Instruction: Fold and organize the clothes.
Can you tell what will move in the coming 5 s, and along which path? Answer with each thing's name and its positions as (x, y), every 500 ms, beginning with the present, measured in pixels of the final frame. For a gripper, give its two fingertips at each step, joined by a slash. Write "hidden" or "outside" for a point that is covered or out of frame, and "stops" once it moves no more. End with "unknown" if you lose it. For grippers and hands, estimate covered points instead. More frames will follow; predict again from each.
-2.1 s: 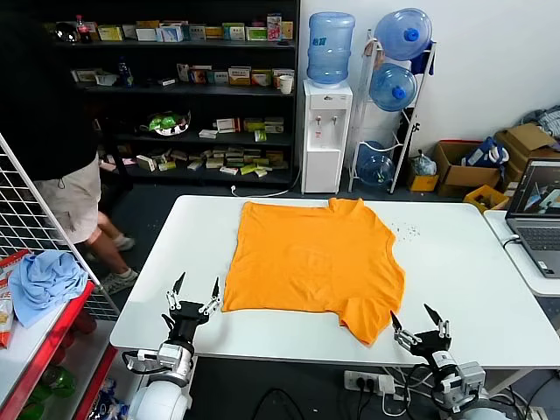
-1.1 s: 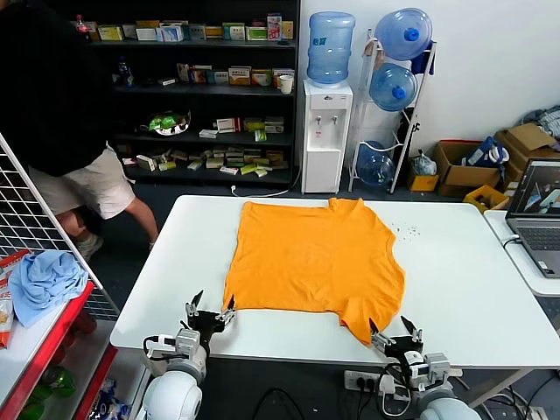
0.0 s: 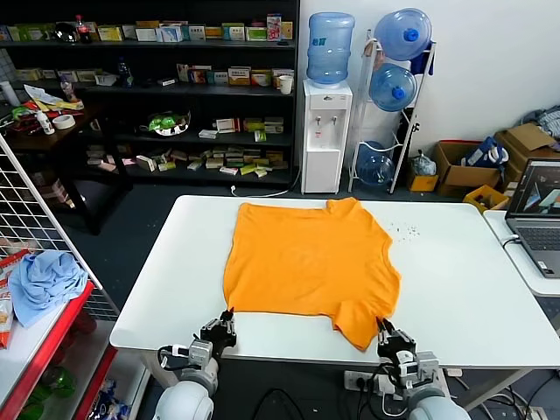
orange T-shirt: (312, 265) (313, 271) (318, 281) (318, 275) (319, 267) (319, 267) (319, 267) (320, 267) (320, 271) (321, 281) (322, 288)
robot's left gripper: (228, 308)/(233, 309) (228, 310)/(230, 311) (225, 320)/(228, 321) (229, 303)/(231, 304) (234, 290)/(236, 291) (230, 279)/(240, 283) (215, 283)/(244, 292) (220, 293)/(239, 297) (225, 301)/(227, 301) (223, 308)/(225, 308) (221, 323)/(225, 323)
robot's right gripper: (383, 320)/(379, 320) (396, 326)/(394, 326) (414, 331)/(411, 331) (411, 301)/(408, 302) (402, 277)/(399, 278) (405, 276)/(392, 279) (423, 296)/(391, 301) (419, 306)/(398, 310) (413, 313)/(410, 314) (421, 323)/(418, 323) (427, 335)/(418, 337)

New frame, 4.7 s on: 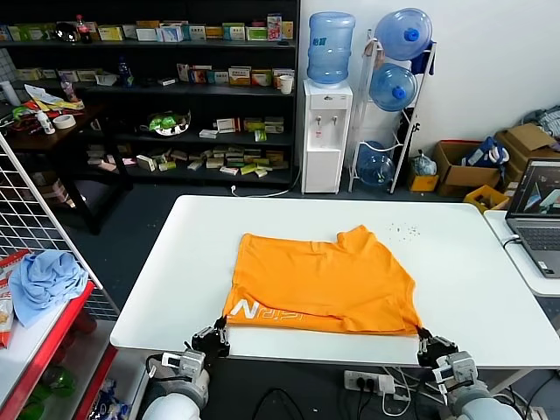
orange T-shirt: (322, 286) (322, 289) (323, 292) (323, 292) (323, 292) (323, 292) (323, 292) (318, 291) (313, 291) (308, 291) (310, 306)
robot's left gripper: (223, 314)/(225, 314) (216, 321)/(227, 324) (210, 285)/(241, 293) (214, 252)/(245, 259) (225, 240)/(252, 245) (230, 239)/(256, 243) (232, 241)/(257, 245) (237, 247)/(246, 248) (234, 249)/(236, 249) (220, 253)/(221, 253) (226, 293)/(228, 294)
robot's right gripper: (422, 330)/(419, 331) (429, 328)/(412, 332) (430, 286)/(396, 293) (430, 254)/(398, 259) (415, 237)/(388, 240) (399, 240)/(373, 242) (383, 242)/(364, 244) (374, 246)/(370, 246) (376, 246)/(374, 246) (389, 257)/(386, 257) (394, 295)/(391, 295)

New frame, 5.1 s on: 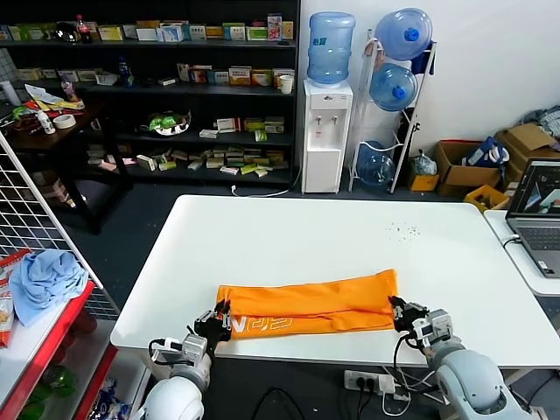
orange T-shirt: (311, 308) (311, 308) (311, 308) (303, 307) (265, 300) (260, 297) (264, 295) (277, 297) (283, 299) stops
robot's left gripper: (225, 298)/(229, 299) (209, 301)/(232, 304) (210, 309)/(237, 310) (217, 307)/(227, 308) (189, 293)/(191, 294) (158, 272)/(160, 272) (221, 275)/(223, 275) (288, 287)/(291, 287) (307, 281)/(324, 281) (277, 279)/(309, 280) (225, 288)/(255, 290)
robot's right gripper: (395, 298)/(390, 300) (401, 300)/(377, 307) (404, 303)/(373, 314) (402, 305)/(370, 315) (400, 303)/(369, 312) (401, 299)/(369, 308) (411, 289)/(378, 296) (415, 287)/(381, 294) (410, 285)/(376, 292) (409, 284)/(376, 291) (410, 289)/(377, 297)

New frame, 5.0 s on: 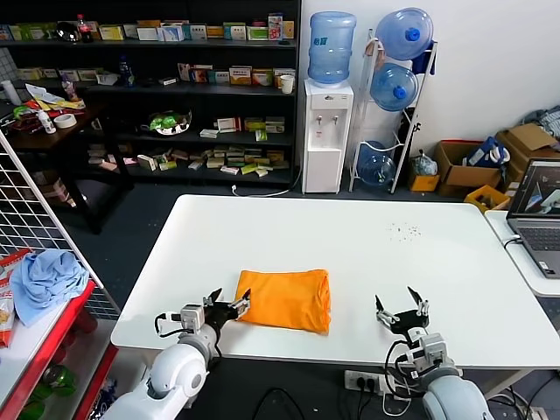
orange T-shirt: (283, 299) (283, 299) (280, 299) (272, 299) (263, 299) (186, 283) (128, 269) (115, 264) (123, 267) (140, 272) (174, 278)
robot's left gripper: (225, 288)/(255, 290) (220, 293)/(248, 293) (229, 293)/(251, 292) (242, 295)/(248, 295) (230, 293)/(232, 292) (163, 278)/(165, 278) (83, 250)/(86, 250) (69, 240)/(72, 240) (67, 237)/(70, 238) (134, 253)/(137, 254) (204, 268)/(207, 268)
robot's right gripper: (410, 289)/(377, 297) (410, 290)/(377, 298) (409, 289)/(377, 297) (408, 290)/(375, 298) (404, 286)/(371, 294) (398, 279)/(366, 287) (398, 277)/(366, 285) (398, 282)/(366, 291) (397, 285)/(365, 293) (401, 289)/(368, 297) (406, 290)/(373, 299)

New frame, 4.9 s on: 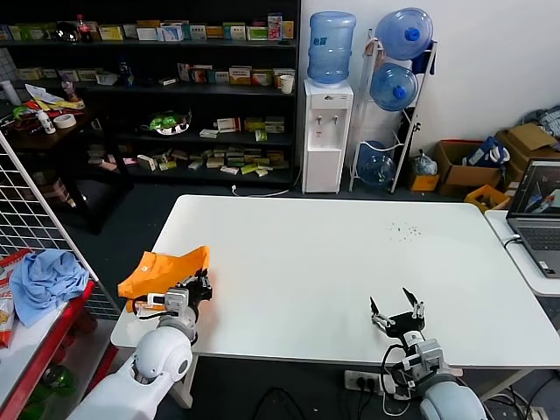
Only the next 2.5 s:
orange T-shirt: (164, 278) (216, 279) (268, 280) (271, 281) (275, 283) (277, 283)
robot's left gripper: (191, 266)/(193, 266) (260, 273)/(262, 273) (304, 271)/(306, 270) (321, 268)/(339, 266) (265, 258)/(297, 257) (193, 264)/(227, 268)
robot's right gripper: (405, 290)/(372, 299) (411, 288)/(377, 296) (415, 289)/(382, 297) (416, 289)/(383, 296) (421, 281)/(387, 287) (419, 279)/(385, 285)

